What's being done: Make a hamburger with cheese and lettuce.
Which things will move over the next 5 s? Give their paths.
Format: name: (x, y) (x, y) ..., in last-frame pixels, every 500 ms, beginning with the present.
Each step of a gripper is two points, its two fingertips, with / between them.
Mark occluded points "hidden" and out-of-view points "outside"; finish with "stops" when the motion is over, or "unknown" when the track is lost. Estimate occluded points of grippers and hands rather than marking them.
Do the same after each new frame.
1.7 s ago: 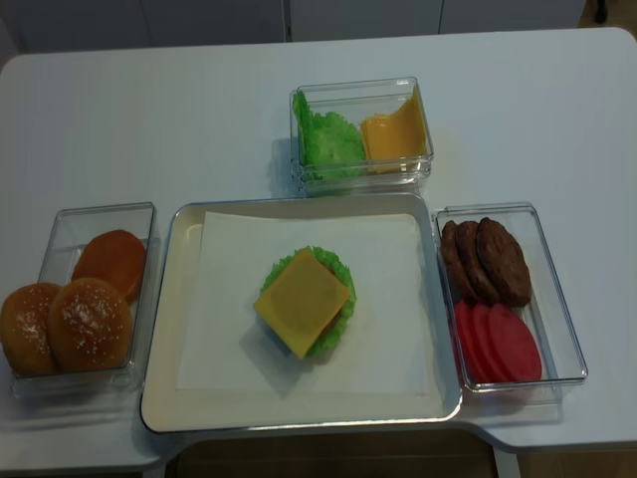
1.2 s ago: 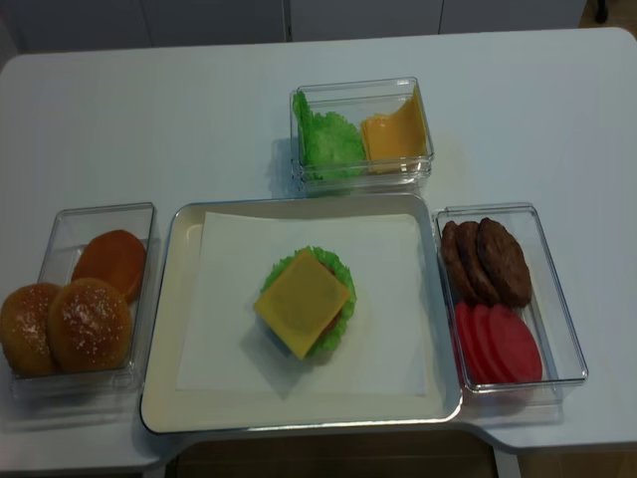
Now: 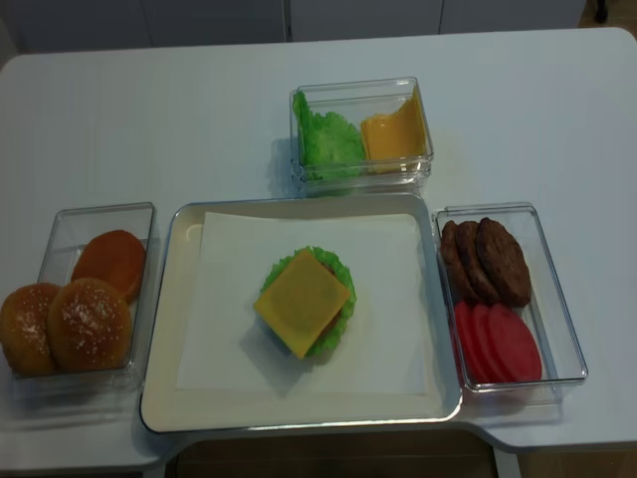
sesame top bun: (36, 330) (36, 330) (36, 330) (36, 330) (36, 330) (36, 330) (36, 330) (36, 330) (36, 330) (34, 326) (30, 311)
black robot gripper: outside outside outside outside (3, 264)/(0, 307) (10, 272)/(0, 313) (18, 280)/(2, 320) (28, 294)/(6, 327) (37, 315)/(16, 335) (32, 308)/(14, 327) (24, 288)/(9, 309)

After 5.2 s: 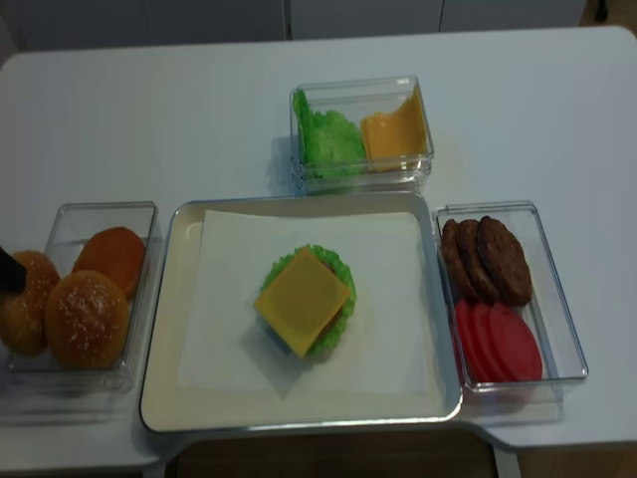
sesame top bun: (29, 303) (32, 259) (49, 200) (133, 171) (210, 210) (258, 225) (290, 242) (306, 252) (307, 264) (311, 269) (312, 270)
black robot gripper: (23, 280)/(9, 301) (23, 240)/(10, 260) (35, 180)/(23, 200) (117, 150)/(105, 168) (196, 185)/(183, 204) (241, 201)/(231, 222) (274, 218)/(264, 241) (291, 225)/(282, 249) (293, 237)/(284, 260) (295, 242)/(286, 266) (296, 244)/(287, 268)

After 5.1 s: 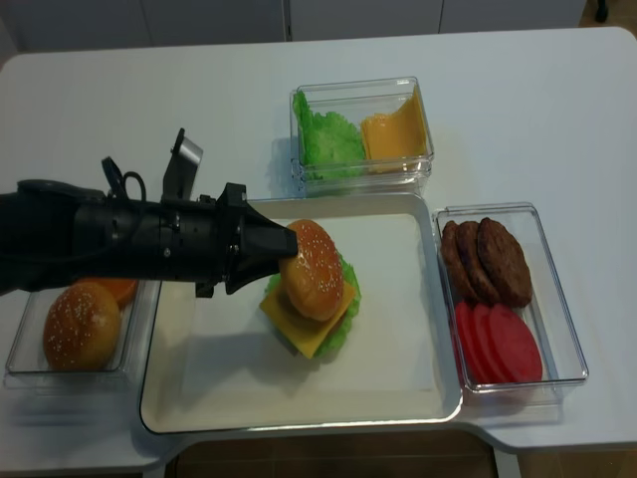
sesame top bun: (312, 270) (309, 275) (304, 283) (300, 288) (298, 290) (298, 288) stops
black robot gripper: (297, 244)/(287, 268) (298, 250)/(285, 279) (296, 264)/(280, 293) (297, 274)/(276, 303) (302, 275)/(276, 307) (305, 269)/(275, 303) (307, 266)/(274, 301) (308, 264)/(274, 300) (305, 256)/(274, 290) (301, 260)/(273, 289) (300, 262)/(273, 288)

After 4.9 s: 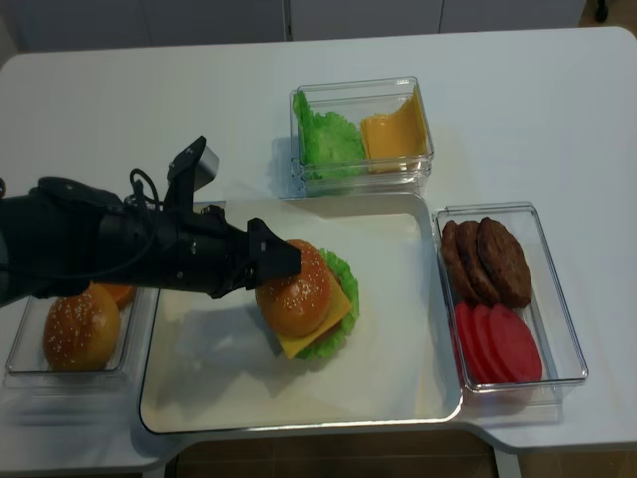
sesame top bun: (294, 288) (295, 287) (300, 290) (302, 292) (303, 294) stops
black robot gripper: (300, 261)/(273, 288) (300, 264)/(273, 288) (302, 270)/(276, 291) (304, 273)/(277, 293) (305, 274)/(277, 294) (303, 271)/(275, 293) (300, 259)/(273, 280) (292, 213)/(269, 234) (265, 197)/(243, 216) (209, 226)/(185, 239) (156, 258)/(126, 267)

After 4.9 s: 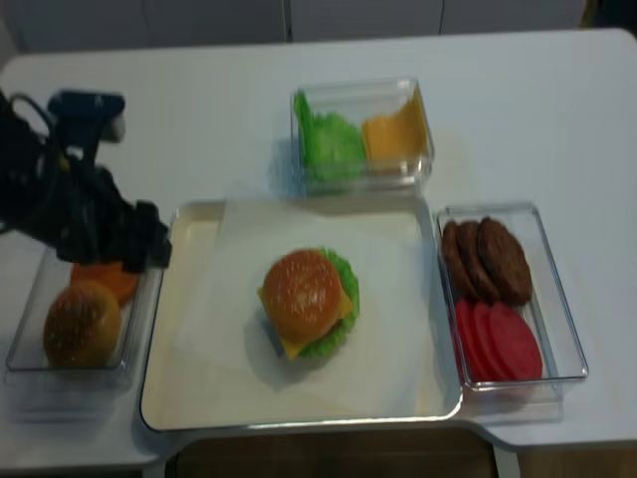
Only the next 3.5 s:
black robot gripper: (166, 254)/(136, 262) (102, 277)/(71, 294) (54, 295)/(22, 319) outside outside outside outside outside

